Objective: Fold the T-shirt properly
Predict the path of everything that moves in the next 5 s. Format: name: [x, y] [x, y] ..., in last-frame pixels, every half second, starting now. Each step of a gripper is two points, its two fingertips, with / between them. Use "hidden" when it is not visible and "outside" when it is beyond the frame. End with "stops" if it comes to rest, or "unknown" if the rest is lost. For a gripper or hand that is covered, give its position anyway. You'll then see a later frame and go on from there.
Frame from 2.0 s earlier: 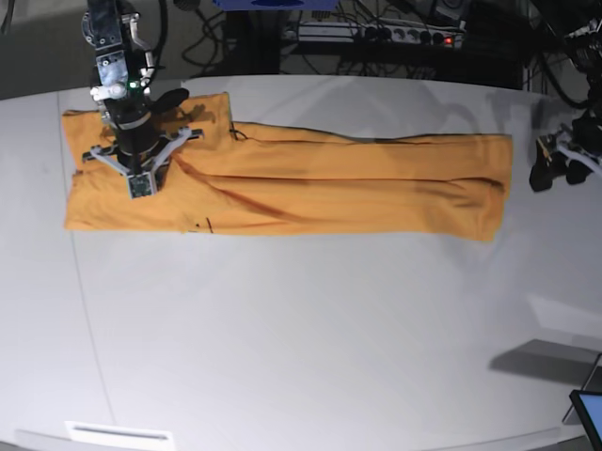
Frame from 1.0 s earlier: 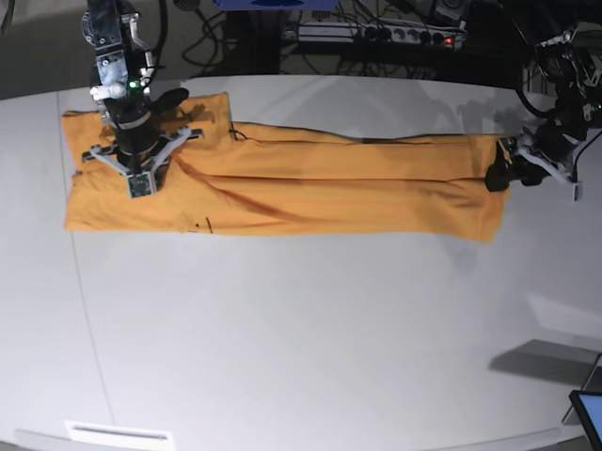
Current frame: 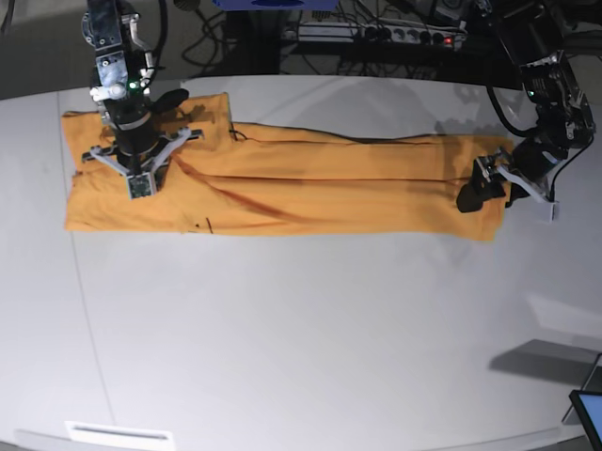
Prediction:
orange T-shirt: [275, 178] [275, 178] [282, 180] [289, 182] [279, 182] [264, 180] [253, 179] [248, 178] stops
robot's left gripper: [485, 198]/[457, 200] [469, 187]/[467, 187] [514, 183]/[511, 183] [508, 213]/[505, 212] [453, 219]/[450, 217] [427, 208]/[424, 206] [387, 214]/[384, 213] [349, 209]/[346, 207] [337, 191]/[333, 189] [342, 196]/[329, 188] [324, 199]/[298, 175]

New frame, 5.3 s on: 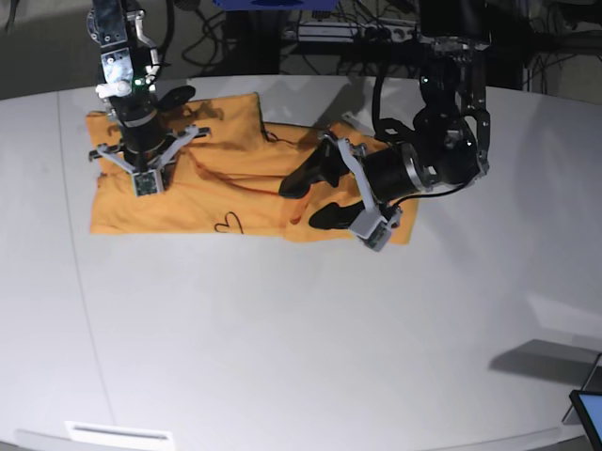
robot's left gripper: [309, 212]/[285, 183] [381, 210]/[354, 185] [384, 199]/[357, 174] [366, 177]/[364, 174] [375, 192]/[365, 181] [426, 213]/[398, 189] [386, 227]/[358, 202] [463, 263]/[432, 245] [525, 242]/[495, 221] [556, 238]/[524, 221] [552, 244]/[521, 228]
robot's right gripper: [161, 186]/[160, 186] [161, 185]/[160, 186] [161, 185]/[160, 185] [161, 184]/[160, 184] [160, 182]/[159, 182] [168, 194]/[149, 197] [227, 169]/[209, 175] [284, 138]/[267, 145] [303, 141]/[288, 147] [311, 139]/[295, 146] [332, 111]/[318, 121]

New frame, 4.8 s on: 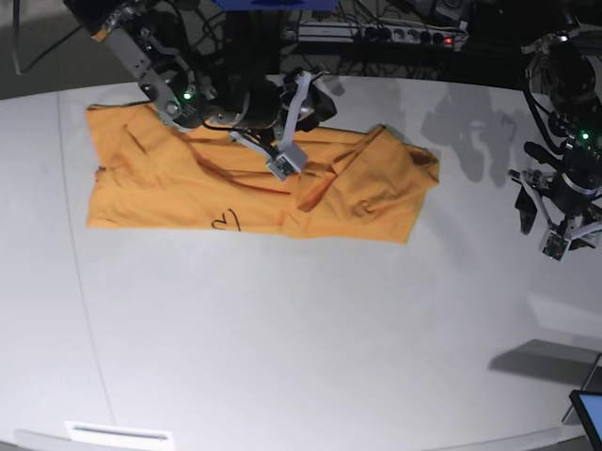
orange T-shirt: [250, 173] [250, 173] [250, 173] [250, 173] [250, 173] [250, 173] [250, 173] [250, 176] [258, 189] [269, 196] [269, 197]
robot's left gripper: [556, 240]/[524, 224] [537, 231]/[506, 214] [522, 238]/[491, 218] [521, 229]/[491, 209] [487, 226]/[458, 204] [453, 214]/[447, 209] [429, 203]/[429, 203] [414, 191]/[414, 191] [425, 200]/[425, 200] [466, 205]/[466, 205] [480, 239]/[480, 239]
robot's right gripper: [329, 112]/[314, 121] [305, 133]/[289, 139] [346, 107]/[331, 117] [274, 178]/[256, 180] [190, 175]/[189, 175] [184, 170]/[183, 170] [182, 166]/[182, 166] [181, 162]/[180, 162] [195, 182]/[194, 182] [199, 192]/[198, 192] [203, 197]/[203, 197]

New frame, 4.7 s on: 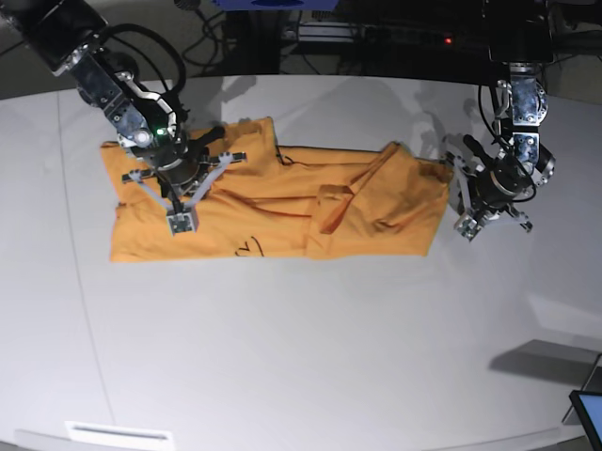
robot's left gripper: [460, 207]/[460, 207] [488, 252]/[488, 252] [491, 266]/[491, 266] [498, 259]/[498, 259] [514, 275]/[514, 275] [516, 274]/[516, 274] [514, 272]/[514, 272] [515, 265]/[515, 265] stops
robot's right gripper: [201, 196]/[201, 196] [210, 201]/[209, 201] [216, 206]/[207, 207] [267, 173]/[252, 180] [291, 177]/[278, 185] [341, 157]/[329, 164] [347, 172]/[334, 179] [345, 175]/[332, 182] [313, 197]/[300, 203] [335, 203]/[313, 213] [342, 203]/[320, 212]

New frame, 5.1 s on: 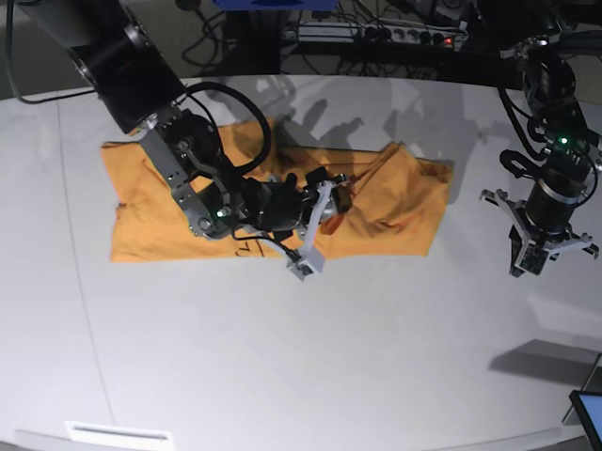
robot's left gripper: [513, 266]/[513, 266] [513, 266]/[513, 266] [510, 257]/[510, 257] [513, 258]/[513, 258] [513, 258]/[513, 258] [513, 259]/[513, 259] [512, 260]/[512, 260] [511, 259]/[511, 259] [511, 259]/[510, 259] [510, 259]/[510, 258] [509, 253]/[509, 252]
robot's right gripper: [344, 204]/[321, 214] [353, 206]/[332, 216] [340, 208]/[339, 209] [323, 215]/[322, 215] [324, 237]/[323, 238] [345, 199]/[318, 210] [364, 199]/[338, 207] [371, 210]/[346, 216] [379, 209]/[355, 215] [362, 207]/[360, 207] [349, 200]/[347, 200]

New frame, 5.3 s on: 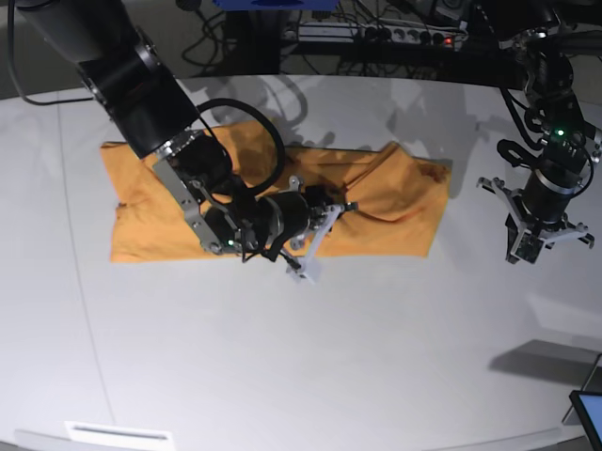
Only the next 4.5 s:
robot's left gripper: [509, 253]/[509, 252] [509, 252]/[509, 252] [509, 252]/[509, 252] [508, 246]/[507, 246] [507, 249]/[506, 249] [503, 245]/[503, 245] [503, 244]/[503, 244] [494, 245]/[494, 244] stops
robot's right gripper: [339, 206]/[337, 206] [337, 226]/[335, 227] [323, 213]/[321, 213] [328, 220]/[314, 220] [287, 218]/[273, 216] [260, 190]/[244, 189] [272, 165]/[257, 166] [299, 107]/[284, 109] [302, 57]/[289, 63] [358, 76]/[343, 80]

